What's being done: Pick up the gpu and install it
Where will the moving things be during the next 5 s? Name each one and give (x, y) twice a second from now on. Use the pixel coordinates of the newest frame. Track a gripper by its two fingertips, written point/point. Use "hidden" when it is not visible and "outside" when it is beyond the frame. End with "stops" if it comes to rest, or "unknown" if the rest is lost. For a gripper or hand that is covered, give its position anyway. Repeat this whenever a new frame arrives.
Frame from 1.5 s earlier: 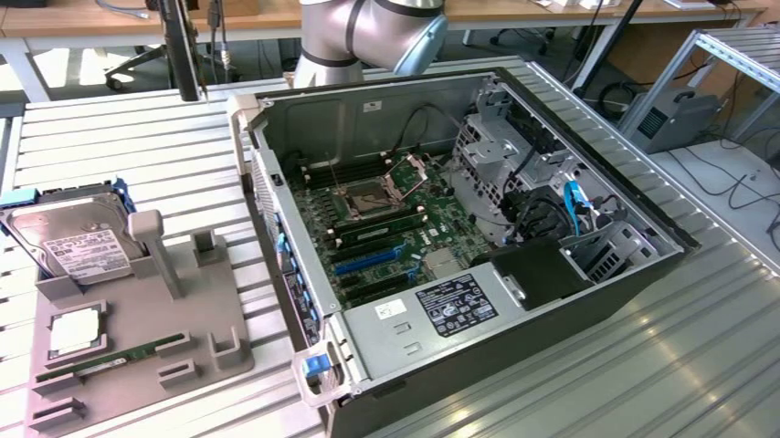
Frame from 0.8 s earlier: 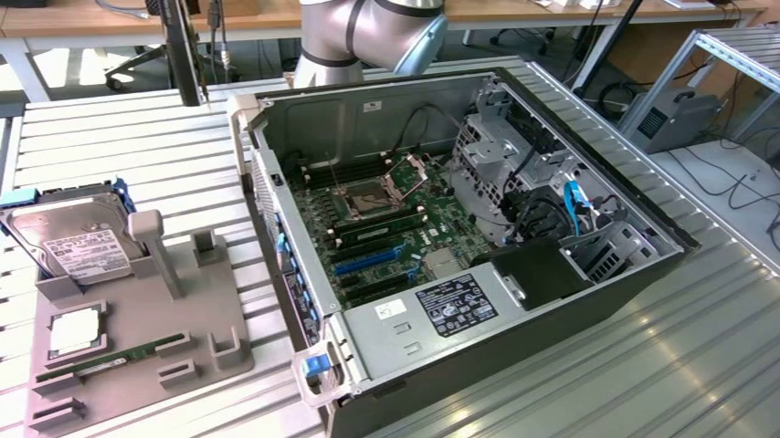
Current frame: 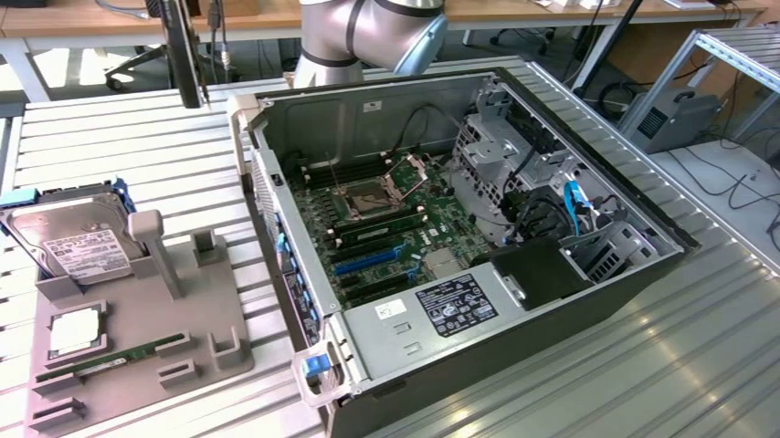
graphics card: (179, 39) (198, 49) (216, 59) (235, 69) (254, 80) (269, 90) (283, 98) (298, 104) (319, 109) (346, 114) (366, 115)
gripper: (189, 8)/(161, 10) (200, 18)/(173, 20) (221, 29)/(195, 31) (238, 38)/(212, 40) (258, 48)/(234, 50) (274, 58)/(251, 60) (287, 67)/(264, 70) (301, 77)/(279, 80) (322, 85)/(302, 87) (345, 91)/(325, 94) (369, 96)/(350, 99)

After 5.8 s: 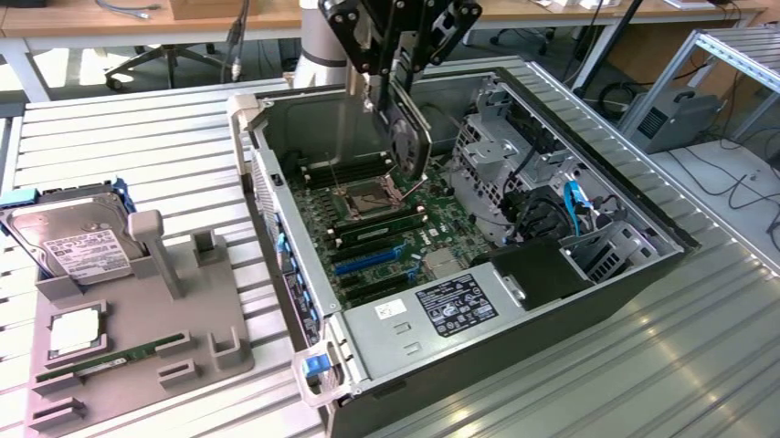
graphics card: (396, 118) (418, 120) (435, 123) (450, 124) stops
gripper: (402, 102)/(386, 104) (421, 105)/(406, 108) (440, 109)/(425, 111) (453, 111)/(439, 114) (451, 111)/(437, 113) (454, 114)/(441, 117) stops

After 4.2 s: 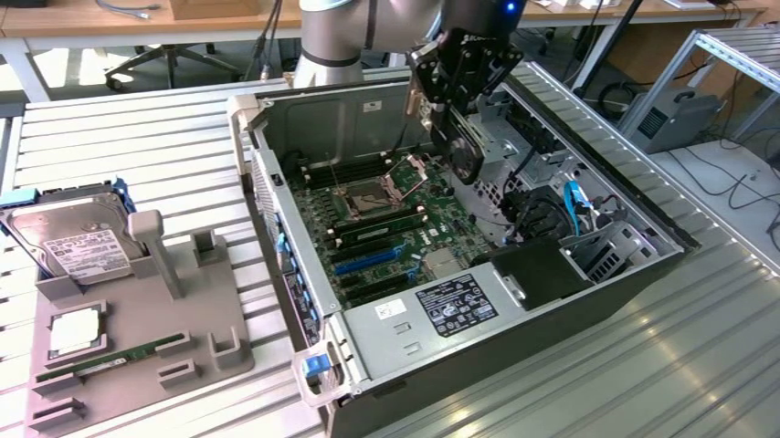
graphics card: (448, 129) (448, 128) (447, 127) (446, 125) (445, 124) (444, 123) (444, 122) (443, 120) stops

